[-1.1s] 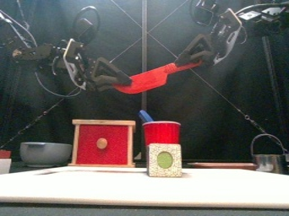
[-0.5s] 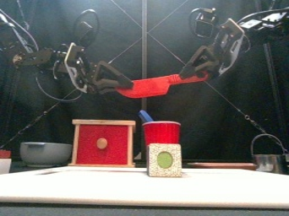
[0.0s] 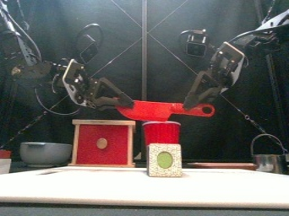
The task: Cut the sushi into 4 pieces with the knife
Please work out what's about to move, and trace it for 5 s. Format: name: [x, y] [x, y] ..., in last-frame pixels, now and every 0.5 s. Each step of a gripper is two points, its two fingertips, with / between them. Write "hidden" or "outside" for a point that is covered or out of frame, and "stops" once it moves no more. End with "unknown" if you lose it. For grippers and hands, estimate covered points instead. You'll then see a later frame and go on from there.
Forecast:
red plastic knife: [161, 110] [163, 112] [164, 119] [164, 132] [166, 133] [168, 133] [168, 134] [169, 134] [169, 135] [170, 133] [171, 135]
left gripper: [133, 105]/[132, 103] [133, 107]/[132, 105] [132, 115]/[131, 113] [131, 129]/[130, 127] [134, 130]/[133, 128] [136, 130]/[135, 128] [137, 131]/[136, 129] [138, 132]/[137, 130] [139, 133]/[138, 131] [138, 130]/[136, 128] [136, 133]/[135, 130]
right gripper: [186, 109]/[184, 106] [189, 110]/[188, 108] [192, 116]/[190, 114] [195, 127]/[192, 124] [197, 129]/[195, 126] [199, 131]/[196, 128] [199, 131]/[196, 128] [199, 131]/[196, 128] [199, 131]/[196, 129] [203, 129]/[200, 126] [207, 131]/[203, 128]

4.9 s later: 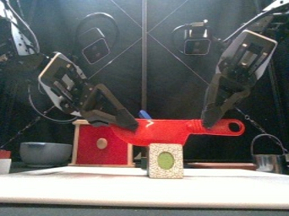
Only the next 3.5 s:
red plastic knife: [172, 131] [171, 150] [173, 157] [169, 146] [171, 121] [174, 134] [176, 147] [178, 158]
left gripper: [137, 128]/[135, 125] [134, 152]/[133, 149] [136, 155]/[135, 152] [136, 148]/[135, 146] [136, 122]/[135, 120] [137, 134]/[135, 132] [138, 147]/[136, 144] [138, 156]/[137, 154]
right gripper: [206, 128]/[203, 124] [207, 143]/[204, 140] [210, 153]/[206, 150] [202, 139]/[199, 136] [206, 115]/[203, 112] [211, 129]/[207, 126] [216, 143]/[211, 139] [220, 154]/[215, 150]

